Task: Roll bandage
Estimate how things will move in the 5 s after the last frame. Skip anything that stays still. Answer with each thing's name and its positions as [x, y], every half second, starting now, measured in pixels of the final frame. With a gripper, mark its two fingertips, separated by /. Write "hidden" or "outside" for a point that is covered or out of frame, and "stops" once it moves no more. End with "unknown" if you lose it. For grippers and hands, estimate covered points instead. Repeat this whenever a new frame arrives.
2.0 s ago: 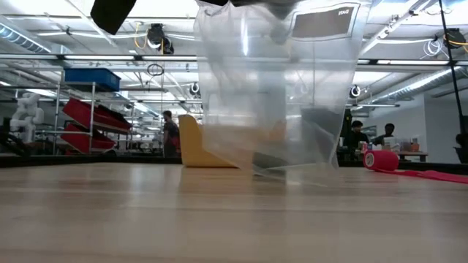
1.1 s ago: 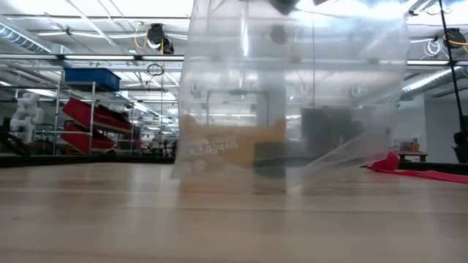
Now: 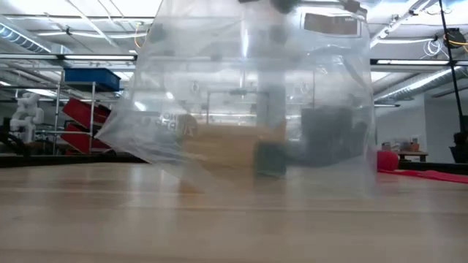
clear plastic zipper bag: [252, 94] [248, 94] [244, 95] [240, 96] [307, 94] [314, 89] [301, 79] [288, 70] [274, 60] [247, 57] [220, 54]
robot's right gripper: outside outside outside outside outside outside outside outside outside [266, 6]/[263, 5] outside

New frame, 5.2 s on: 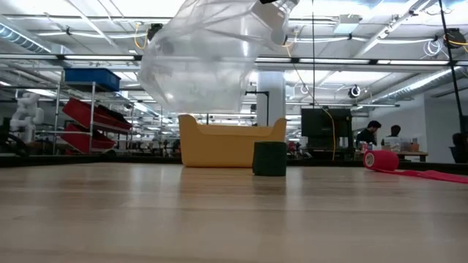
clear plastic zipper bag: [209, 53] [226, 60] [242, 67] [252, 69] [237, 74] [209, 93] [193, 99] [183, 99] [184, 99] [182, 100] [175, 105]
robot's left gripper: outside [209, 0]/[209, 0] [211, 11]/[211, 11] [209, 5]/[209, 5] [198, 17]/[198, 17] [165, 41]/[165, 41] [162, 38]/[162, 38] [174, 43]/[174, 43] [186, 37]/[186, 37] [156, 42]/[156, 42] [151, 53]/[151, 53]
robot's right gripper: outside outside outside outside [287, 21]/[283, 15] [296, 45]/[292, 41] [260, 46]/[260, 43] [237, 87]/[237, 81] [254, 56]/[253, 52] [261, 34]/[259, 31] [212, 33]/[213, 29]

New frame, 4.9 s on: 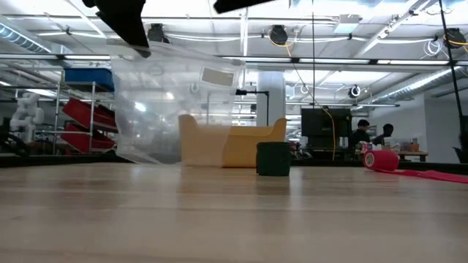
clear plastic zipper bag: [174, 104] [180, 105] [178, 107] [184, 107] [183, 110] [184, 110] [187, 111] [187, 109] [186, 106] [188, 106] [190, 106]
robot's left gripper: [148, 53]/[148, 53] [154, 54]/[154, 54] [154, 54]/[154, 54] [170, 48]/[172, 49] [185, 45]/[187, 46] [192, 54]/[194, 57] [193, 58]/[196, 60] [194, 62]/[194, 62] [192, 50]/[192, 50] stops
robot's right gripper: [217, 12]/[218, 11] [202, 59]/[204, 52] [203, 82]/[204, 76] [204, 77]/[204, 77] [207, 81]/[207, 81] [207, 81]/[207, 81] [207, 80]/[207, 80] [207, 80]/[207, 80] [203, 83]/[203, 83] [207, 82]/[206, 78] [236, 31]/[232, 27]

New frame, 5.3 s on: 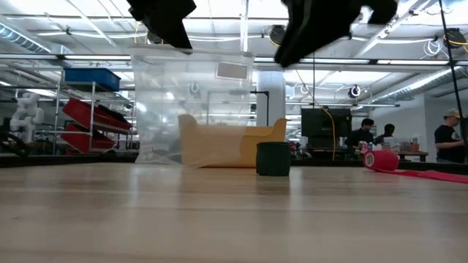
clear plastic zipper bag: [192, 107] [189, 107] [189, 107] [188, 107] [188, 107] [188, 109] [191, 108] [188, 100] [186, 93] [190, 88] [202, 85]
dark green bandage roll: [273, 159] [272, 159] [271, 159] [272, 159] [273, 149] [241, 46] [235, 18] [233, 34] [230, 48] [230, 52] [226, 49]
robot's left gripper: [190, 51]/[190, 51] [188, 52]/[188, 52] [189, 51]/[189, 52] [188, 52]/[189, 53] [188, 53]/[188, 53] [190, 53]/[190, 53] [194, 54]/[194, 55] [197, 55]/[197, 55] [202, 49]/[202, 49] [203, 45]/[203, 45] [205, 46]/[205, 46]
robot's right gripper: [282, 69]/[277, 65] [273, 137]/[270, 133] [275, 143]/[273, 139] [274, 154]/[271, 150] [276, 150]/[275, 150] [240, 26]/[240, 27] [235, 14]/[235, 13] [224, 34]/[225, 33] [232, 50]/[232, 48] [230, 51]/[230, 50] [230, 53]/[230, 52]

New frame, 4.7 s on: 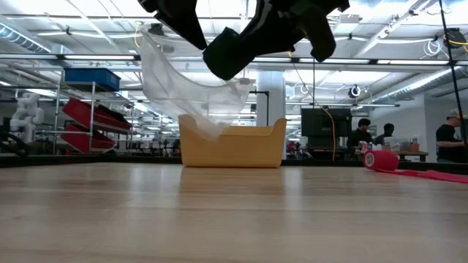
clear plastic zipper bag: [195, 88] [207, 84] [214, 88] [214, 88] [215, 94] [218, 99] [215, 99] [209, 98] [218, 93] [222, 90] [216, 77]
dark green bandage roll: [228, 54] [224, 46] [231, 64] [237, 39] [244, 29] [246, 10] [242, 7] [241, 19] [242, 6] [241, 5] [240, 14]
robot's left gripper: [204, 46]/[204, 46] [209, 44]/[209, 44] [217, 35]/[217, 35] [216, 36]/[216, 36] [215, 36]/[215, 36] [213, 37]/[213, 37] [213, 39]/[213, 39] [214, 37]/[214, 37] [216, 27]/[216, 27] [223, 22]/[223, 22] [220, 10]/[220, 10]
robot's right gripper: [231, 54]/[230, 53] [225, 44]/[225, 43] [233, 65]/[232, 64] [236, 32]/[237, 31] [246, 36]/[246, 36] outside outside [242, 24]/[242, 22] [243, 5]/[243, 4] [243, 10]/[244, 8] [245, 18]/[245, 16]

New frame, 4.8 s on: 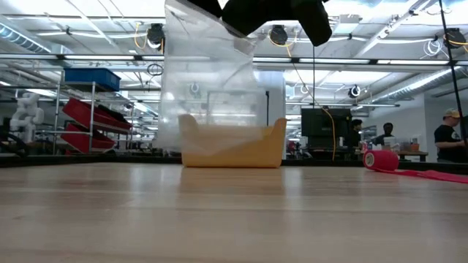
clear plastic zipper bag: [210, 82] [223, 72] [210, 41] [200, 20] [197, 9] [219, 40] [236, 64] [241, 62] [230, 54] [230, 53] [245, 58]
dark green bandage roll: [245, 14] [234, 13] [235, 28] [229, 16] [225, 7] [234, 12] [241, 16] [246, 17] [245, 32] [245, 36] [253, 27]
robot's left gripper: [221, 14]/[221, 14] [220, 9]/[220, 9] outside outside outside outside outside outside outside outside outside
robot's right gripper: [246, 17]/[246, 15] [237, 17]/[237, 15] [233, 29]/[234, 28] [229, 6]/[230, 6] outside outside outside outside outside [242, 5]/[242, 5] outside

